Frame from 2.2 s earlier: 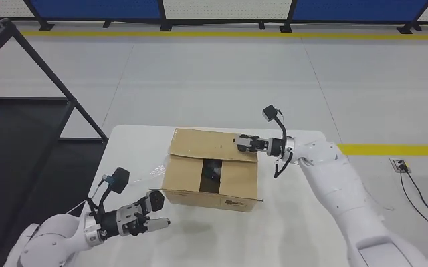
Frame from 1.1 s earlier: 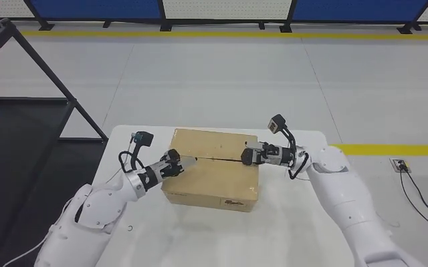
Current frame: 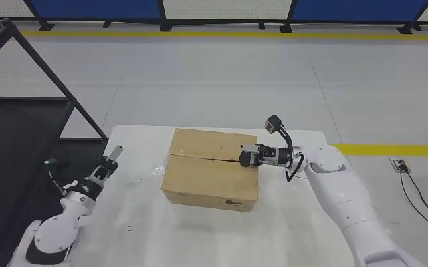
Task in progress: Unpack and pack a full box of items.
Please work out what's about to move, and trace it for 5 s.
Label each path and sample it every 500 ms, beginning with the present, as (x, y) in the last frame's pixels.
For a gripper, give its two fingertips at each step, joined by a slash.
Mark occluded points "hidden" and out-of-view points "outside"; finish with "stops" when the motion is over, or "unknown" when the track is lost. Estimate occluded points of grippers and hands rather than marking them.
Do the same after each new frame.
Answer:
strip of clear packing tape: (151, 174) (151, 174) (151, 174) (151, 174) (154, 170) (156, 165) (155, 161) (154, 159) (152, 155) (149, 150) (147, 146)
robot's left gripper: (110, 160)/(121, 147) (132, 168)/(138, 147) (115, 160)/(149, 158) (118, 164)/(154, 168) (135, 157)/(168, 169) (140, 149)/(173, 159) (127, 145)/(162, 147) (127, 155)/(161, 156) (117, 151)/(153, 147) (103, 151)/(141, 143) (91, 150)/(127, 136)
robot's right gripper: (242, 146)/(241, 158) (242, 148)/(241, 161) (241, 150)/(240, 163) (241, 152)/(240, 164) (237, 152)/(238, 164) (234, 153)/(236, 165) (233, 153)/(235, 165) (233, 152)/(235, 164) stops

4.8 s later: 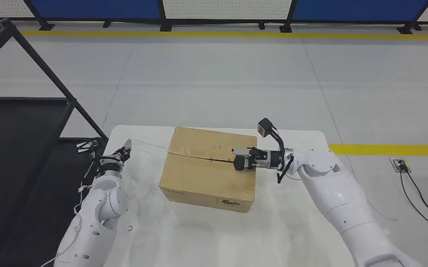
strip of clear packing tape: (147, 148) (147, 143) (147, 139) (150, 136) (166, 133) (179, 131) (184, 130) (188, 128) (196, 132) (192, 137) (184, 138)
robot's left gripper: (94, 152)/(132, 140) (92, 145)/(125, 129) (92, 134)/(122, 116) (101, 119)/(134, 103) (126, 109)/(166, 101) (152, 111)/(195, 111) (154, 112)/(197, 113) (161, 113)/(204, 116) (174, 114)/(218, 122) (157, 112)/(202, 115) (80, 137)/(117, 123)
robot's right gripper: (234, 149)/(236, 163) (232, 150)/(234, 163) (231, 150)/(233, 163) (232, 149)/(234, 162) (237, 142)/(239, 158) (240, 142)/(240, 157) (269, 142)/(250, 155) (251, 143)/(245, 162) (251, 140)/(245, 160) (250, 142)/(244, 161) (247, 145)/(243, 161)

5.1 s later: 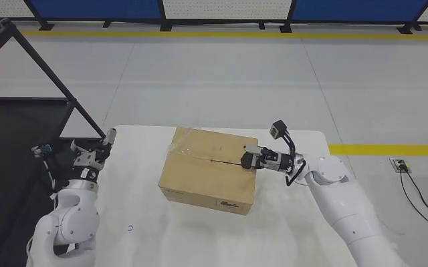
robot's left gripper: (81, 142)/(116, 130) (110, 155)/(140, 160) (112, 155)/(143, 160) (128, 139)/(149, 141) (133, 136)/(149, 130) (139, 126)/(142, 108) (144, 126)/(150, 107) (166, 116)/(178, 101) (165, 122)/(179, 105) (177, 122)/(192, 106) (178, 127)/(190, 111)
robot's right gripper: (246, 146)/(243, 161) (246, 145)/(241, 155) (238, 152)/(233, 158) (245, 139)/(235, 148) (246, 141)/(239, 149) (267, 109)/(259, 127) (265, 111)/(257, 128) (273, 119)/(264, 134) (282, 126)/(272, 140) (291, 129)/(279, 142) (281, 114)/(274, 133)

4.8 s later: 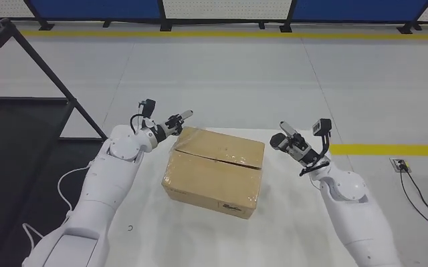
brown cardboard box: (214, 172) (216, 175) (219, 186) stops
strip of clear packing tape: (188, 138) (190, 141) (193, 150) (193, 150) (193, 151) (194, 152) (194, 152) (193, 153) (192, 153) (194, 153) (197, 153)
robot's left gripper: (179, 127)/(192, 111) (180, 131)/(190, 117) (171, 135)/(179, 121) (169, 132)/(172, 116) (177, 140)/(192, 126) (190, 144)/(210, 134) (197, 145)/(213, 135) (197, 142)/(208, 132) (188, 135)/(203, 125) (198, 145)/(216, 137) (202, 143)/(219, 136)
robot's right gripper: (283, 122)/(273, 138) (271, 110)/(270, 130) (247, 129)/(251, 146) (257, 118)/(251, 136) (259, 124)/(253, 141) (267, 126)/(260, 143) (268, 126)/(260, 143) (260, 127)/(255, 145) (260, 127)/(256, 145) (263, 127)/(258, 146) (264, 129)/(258, 147)

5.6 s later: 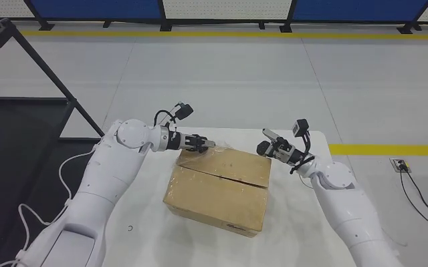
strip of clear packing tape: (201, 153) (201, 152) (201, 152) (200, 148) (196, 142) (191, 134) (187, 131) (185, 133) (180, 136) stops
robot's left gripper: (207, 145)/(217, 144) (210, 146)/(211, 146) (209, 147)/(217, 145) (213, 149)/(215, 149) (204, 126)/(204, 126) (197, 119)/(197, 119) (186, 121)/(187, 121) (181, 127)/(181, 127) (169, 124)/(170, 124) (169, 126)/(169, 126) (178, 133)/(178, 133)
robot's right gripper: (265, 129)/(259, 147) (265, 129)/(259, 147) (265, 129)/(259, 147) (266, 130)/(260, 148) (265, 131)/(259, 148) (258, 128)/(254, 147) (255, 127)/(252, 145) (245, 125)/(245, 143) (241, 124)/(241, 142) (239, 124)/(240, 142) (236, 126)/(238, 144)

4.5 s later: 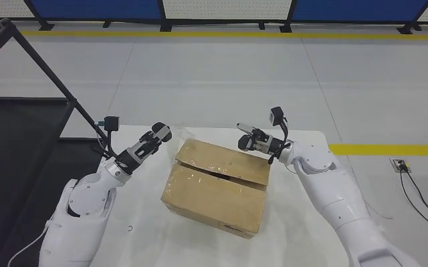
strip of clear packing tape: (179, 138) (179, 139) (180, 140) (182, 140) (184, 140) (186, 141) (187, 142) (188, 142) (190, 143) (195, 148) (200, 152)
robot's left gripper: (169, 126)/(169, 126) (178, 133)/(178, 133) (178, 131)/(178, 131) (180, 129)/(180, 129) (183, 129)/(183, 129) (185, 130)/(185, 130) (186, 131)/(186, 131) (188, 131)/(188, 131) (191, 133)/(191, 133) (197, 140)/(197, 140) (203, 154)/(214, 164)
robot's right gripper: (239, 124)/(240, 142) (236, 126)/(238, 144) (250, 145)/(241, 166) (265, 162)/(252, 180) (277, 163)/(258, 182) (259, 161)/(254, 182) (266, 161)/(254, 180) (282, 171)/(261, 188) (266, 176)/(257, 194) (262, 172)/(255, 191) (262, 170)/(256, 190)

